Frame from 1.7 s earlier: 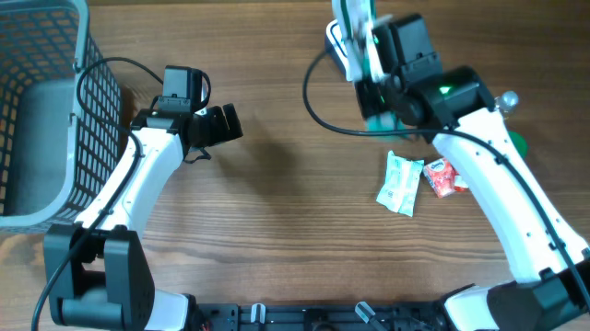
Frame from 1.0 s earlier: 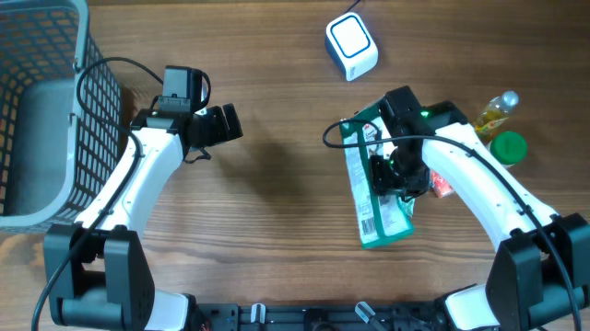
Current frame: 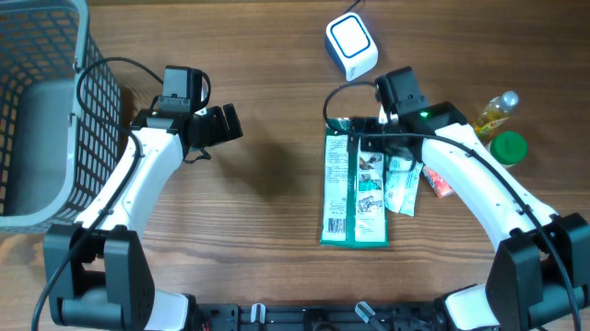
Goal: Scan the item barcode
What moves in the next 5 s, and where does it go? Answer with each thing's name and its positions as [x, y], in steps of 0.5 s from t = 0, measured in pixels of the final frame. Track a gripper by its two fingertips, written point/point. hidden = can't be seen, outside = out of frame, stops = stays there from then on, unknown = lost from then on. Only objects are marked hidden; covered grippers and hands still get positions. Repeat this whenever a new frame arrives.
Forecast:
robot's right gripper: [350, 136]/[392, 140] [342, 109]/[384, 114] [342, 109]/[384, 114] [343, 106]/[385, 111] [407, 86]/[459, 86] [500, 161]/[575, 149] [511, 174]/outside [496, 179]/[581, 155] [454, 185]/[523, 165] [421, 170]/[475, 156] [404, 178]/[452, 167]

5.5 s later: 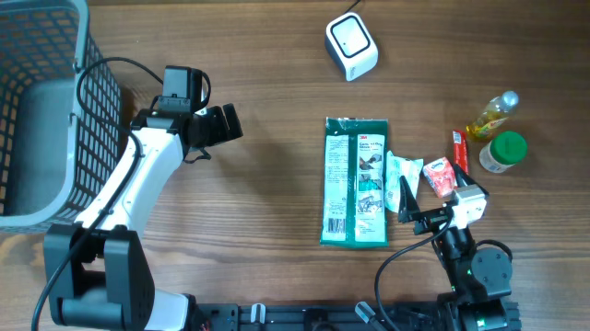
robot's left gripper: [195, 137]/[236, 125] [195, 137]/[236, 125] [195, 137]/[236, 125] [195, 137]/[236, 125] [190, 127]/[232, 114] [139, 118]/[193, 107] [149, 168]/[199, 156] [139, 153]/[191, 154] [142, 158]/[194, 173] [162, 159]/[209, 169] [176, 175]/[218, 176]

